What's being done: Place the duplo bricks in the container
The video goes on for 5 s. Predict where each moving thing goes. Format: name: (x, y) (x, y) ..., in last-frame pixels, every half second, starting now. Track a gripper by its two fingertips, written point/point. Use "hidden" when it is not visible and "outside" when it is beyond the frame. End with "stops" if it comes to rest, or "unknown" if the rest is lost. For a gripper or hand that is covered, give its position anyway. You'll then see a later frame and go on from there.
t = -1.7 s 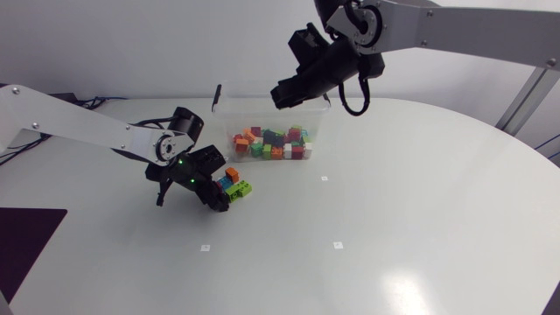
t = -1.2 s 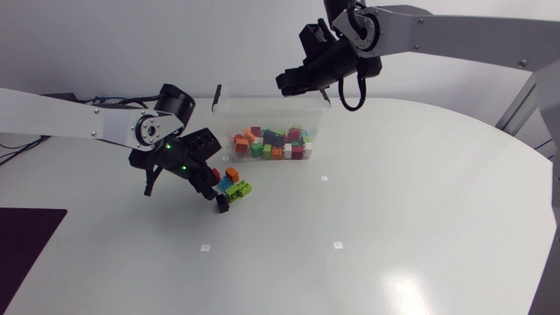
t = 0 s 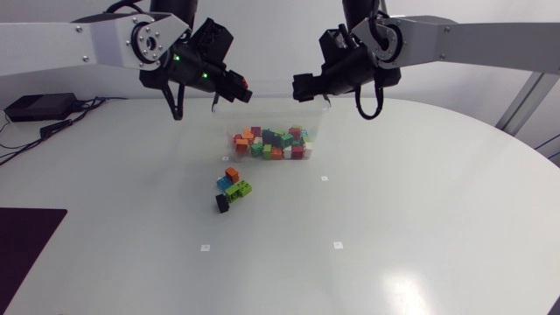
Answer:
red duplo brick: (242, 85) hidden hidden hidden hidden hidden hidden hidden hidden (257, 137) (257, 137)
lime green duplo brick: (243, 188) (243, 188) (243, 188) (243, 188) hidden (243, 188) (245, 188) (249, 189) hidden hidden (285, 99)
robot's left gripper: (239, 90)/(246, 94) (251, 91)/(258, 94) (239, 86)/(262, 95) (199, 104)/(224, 122) (191, 160)/(209, 185) (182, 171)/(198, 198) (181, 172)/(197, 199) (178, 173)/(194, 201) (187, 181)/(202, 209) (210, 195)/(221, 221) (223, 198)/(231, 222)
robot's right gripper: (291, 101)/(319, 96) (269, 140)/(296, 130) (250, 174)/(275, 157) (251, 198)/(272, 178) (243, 201)/(263, 182) (239, 201)/(258, 182) (242, 195)/(256, 181) (244, 194)/(252, 186) (260, 198)/(268, 190) (274, 161)/(284, 154) (280, 125)/(291, 120)

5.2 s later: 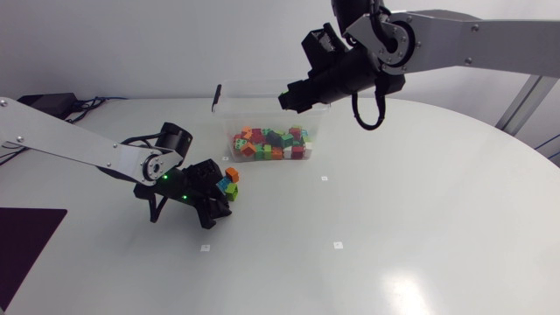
lime green duplo brick: (285, 99) hidden hidden hidden hidden (283, 144) (283, 144) hidden hidden hidden hidden
black duplo brick: (222, 203) (222, 203) (212, 190) (225, 155) (239, 120) (253, 86) (270, 132) hidden hidden hidden hidden
robot's left gripper: (225, 202)/(231, 218) (227, 205)/(230, 214) (219, 191)/(222, 202) (231, 134)/(237, 144) (247, 98)/(255, 105) (253, 91)/(261, 96) (243, 93)/(262, 104) (214, 86)/(239, 98) (187, 103)/(213, 116) (174, 109)/(201, 123) (162, 112)/(188, 127)
robot's right gripper: (284, 110)/(296, 106) (287, 101)/(298, 99) (282, 97)/(295, 95) (285, 97)/(315, 93) (309, 116)/(341, 111) (281, 161)/(309, 146) (259, 200)/(281, 178) (245, 197)/(265, 174) (241, 205)/(257, 181) (231, 206)/(245, 182) (227, 204)/(236, 187)

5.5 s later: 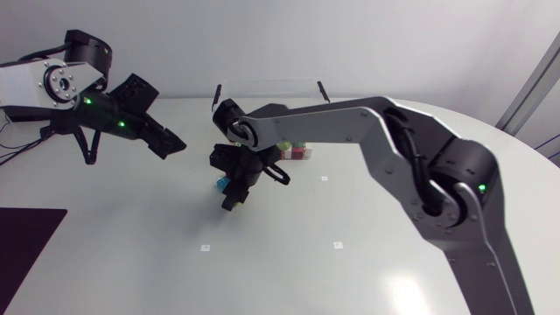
lime green duplo brick: (235, 199) (253, 159) (270, 119) (283, 95) (287, 94) (291, 94) (306, 129) stops
translucent blue duplo brick: (224, 184) (225, 184) (225, 184) (227, 176) (230, 158) (233, 140) (243, 89) (260, 82) (260, 129) hidden hidden
robot's left gripper: (164, 133)/(188, 151) (197, 173)/(214, 195) (214, 183)/(229, 203) (221, 186)/(229, 196) (219, 173)/(225, 181) (224, 151)/(231, 160) (235, 96)/(244, 103) (252, 88)/(262, 94) (249, 88)/(270, 99) (229, 93)/(256, 109) (213, 131)/(237, 150)
robot's right gripper: (235, 203)/(240, 194) (252, 165)/(259, 156) (270, 122)/(278, 115) (291, 86)/(300, 83) (289, 93)/(298, 91) (287, 95)/(297, 93) (296, 96)/(321, 91) (319, 104)/(348, 97) (336, 141)/(366, 132) (352, 155)/(381, 144) (360, 161)/(390, 150)

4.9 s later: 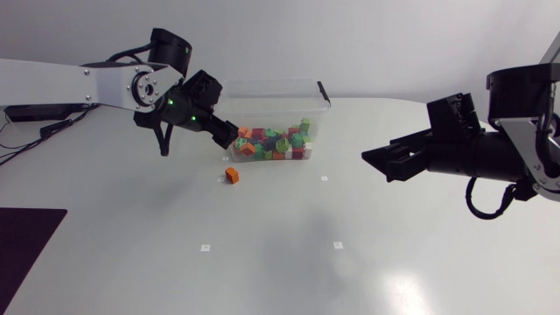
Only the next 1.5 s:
robot's left gripper: (213, 122)/(238, 140) (213, 142)/(235, 162) (221, 164)/(239, 184) (224, 170)/(240, 186)
robot's right gripper: (358, 159)/(388, 148) (365, 167)/(395, 155) (365, 173)/(396, 160) (365, 172)/(396, 159)

